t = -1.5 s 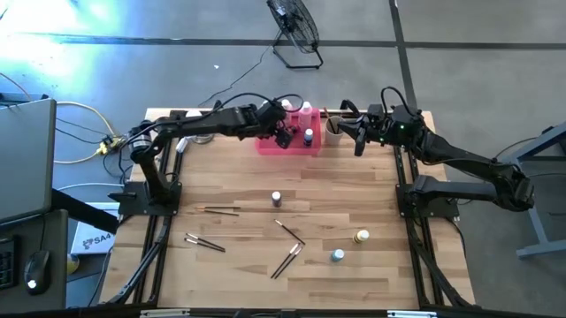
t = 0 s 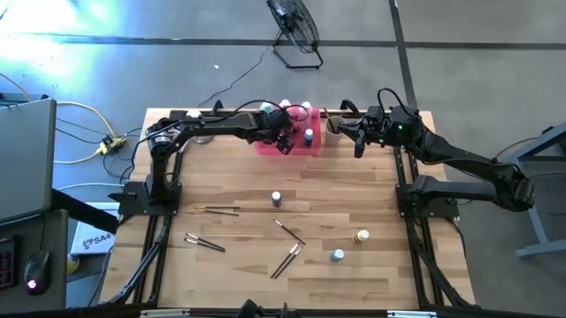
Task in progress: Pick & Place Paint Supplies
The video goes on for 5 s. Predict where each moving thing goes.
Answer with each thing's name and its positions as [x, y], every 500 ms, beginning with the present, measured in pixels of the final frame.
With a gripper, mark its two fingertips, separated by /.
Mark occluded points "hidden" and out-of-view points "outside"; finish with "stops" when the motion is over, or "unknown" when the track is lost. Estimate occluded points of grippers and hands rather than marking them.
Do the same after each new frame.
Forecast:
robot's left gripper: [272, 130]/[283, 139] [273, 130]/[284, 138] [274, 134]/[285, 142] [275, 137]/[286, 145] [277, 137]/[287, 144] [277, 139]/[288, 146] [277, 139]/[287, 146] [278, 143]/[283, 147] [274, 143]/[279, 147] [279, 131]/[284, 136] [270, 138]/[275, 142]

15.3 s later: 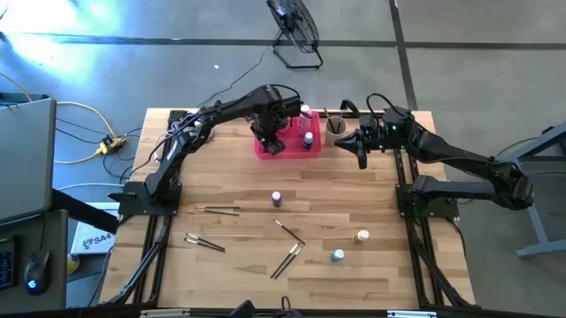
robot's left gripper: [259, 141]/[263, 148] [259, 141]/[263, 148] [260, 142]/[265, 149] [255, 130]/[260, 137] [257, 123]/[262, 130] [263, 104]/[267, 112] [241, 104]/[245, 113] [209, 112]/[214, 120] [184, 112]/[189, 120] stops
robot's right gripper: [334, 143]/[334, 143] [332, 143]/[332, 143] [332, 142]/[332, 142] [332, 141]/[332, 141] [332, 140]/[332, 140] [332, 136]/[332, 136] [332, 133]/[332, 132] [334, 125]/[334, 125] [335, 119]/[335, 119] stops

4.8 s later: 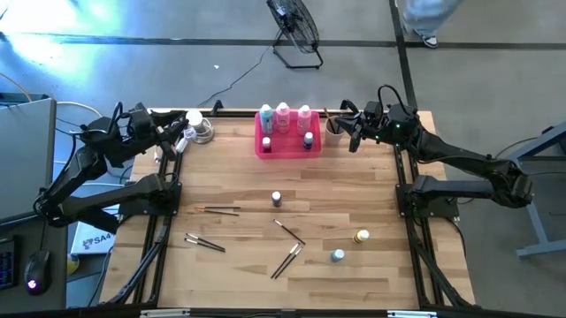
robot's right gripper: [335, 119]/[335, 119] [335, 119]/[335, 119] [338, 113]/[339, 113] [334, 110]/[334, 110] [334, 102]/[334, 102] stops

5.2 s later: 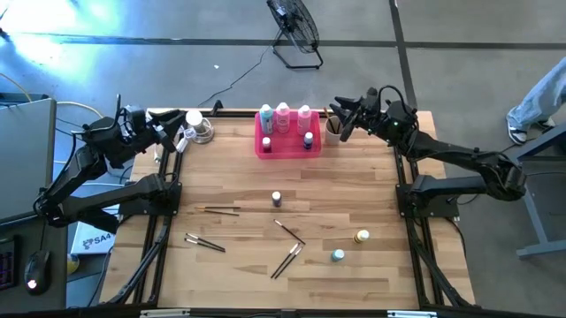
robot's left gripper: [181, 111]/[186, 115] [183, 114]/[188, 119] [186, 118]/[190, 123] [185, 117]/[190, 122] [192, 127]/[195, 133] [193, 132]/[196, 138] [193, 134]/[196, 140] [193, 136]/[196, 142] stops
robot's right gripper: [330, 104]/[334, 99] [331, 96]/[337, 90] [332, 94]/[338, 88] [331, 97]/[335, 89] [296, 121]/[299, 112] [276, 163]/[277, 154] [270, 186]/[271, 174] [269, 192]/[271, 178] [268, 200]/[270, 187] [273, 201]/[274, 188] [274, 201]/[275, 189]

